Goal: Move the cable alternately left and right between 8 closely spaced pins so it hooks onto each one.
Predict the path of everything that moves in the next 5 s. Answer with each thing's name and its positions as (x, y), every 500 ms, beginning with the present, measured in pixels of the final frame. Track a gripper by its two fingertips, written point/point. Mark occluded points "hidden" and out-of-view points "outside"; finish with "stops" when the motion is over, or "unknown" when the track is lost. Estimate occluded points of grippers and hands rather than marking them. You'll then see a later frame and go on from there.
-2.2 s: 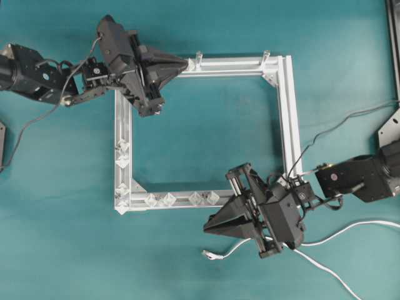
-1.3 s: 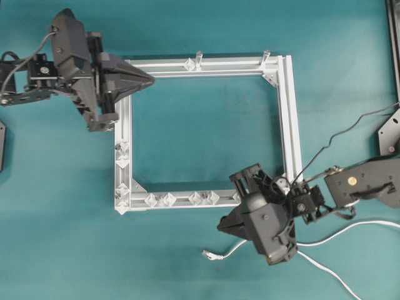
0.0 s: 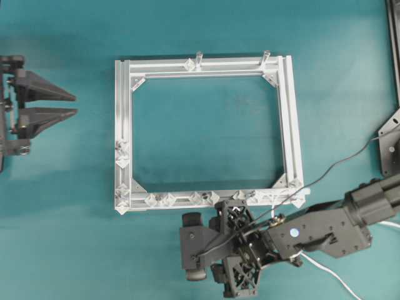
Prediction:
white cable: (319, 245) (319, 245) (319, 245) (327, 247) (336, 250) (338, 248) (340, 245) (341, 242) (339, 239) (333, 235) (323, 241)
left gripper: (76, 98)/(78, 111) (60, 101)/(61, 114) (43, 103)/(45, 116) stops
right gripper: (224, 241)/(226, 255) (224, 246)/(226, 255) (225, 251)/(226, 255) (252, 248)/(251, 251) (279, 244)/(277, 248) (285, 229)/(282, 232) (285, 210)/(282, 212) (286, 192)/(282, 193) (282, 185)/(279, 186) (274, 160)/(270, 162) (260, 143)/(256, 144)

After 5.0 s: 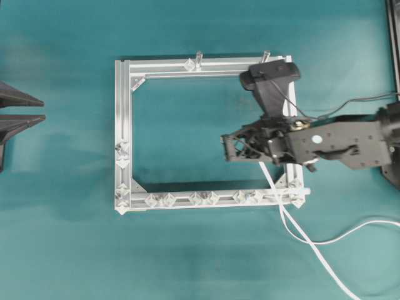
right gripper: (260, 143)/(256, 144) (246, 157)/(242, 158) (239, 174)/(236, 176) (243, 195)/(239, 196) (241, 198)/(238, 200) (241, 199)/(238, 200) (241, 205)/(237, 207) (240, 216)/(236, 217) (234, 231)/(230, 232) (219, 241)/(215, 242) (203, 234)/(199, 236)

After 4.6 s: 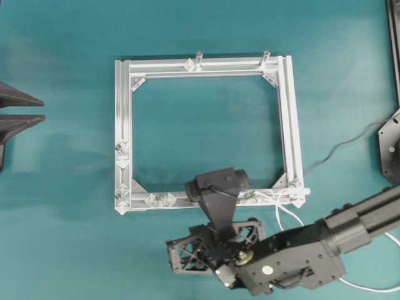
white cable: (320, 242) (315, 242) (312, 242) (311, 241) (311, 241) (311, 241) (306, 237) (300, 230) (292, 224) (289, 225) (289, 229)
right gripper: (216, 241)/(212, 242) (200, 233)/(196, 234) (195, 212)/(192, 213) (193, 198)/(189, 200) (193, 197)/(189, 199) (193, 197)/(189, 199) (189, 179)/(185, 180) (182, 159)/(178, 160) (166, 152)/(162, 153) (154, 172)/(150, 174) (154, 192)/(150, 193)

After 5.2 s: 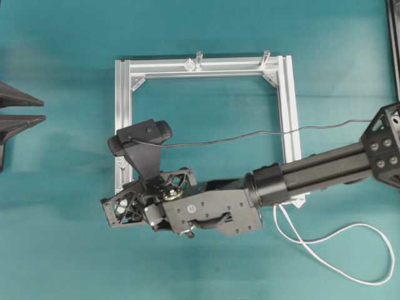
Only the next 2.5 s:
right gripper: (154, 196)/(151, 197) (154, 199)/(151, 200) (154, 199)/(151, 201) (154, 200)/(151, 201) (155, 205)/(151, 206) (157, 223)/(153, 224)

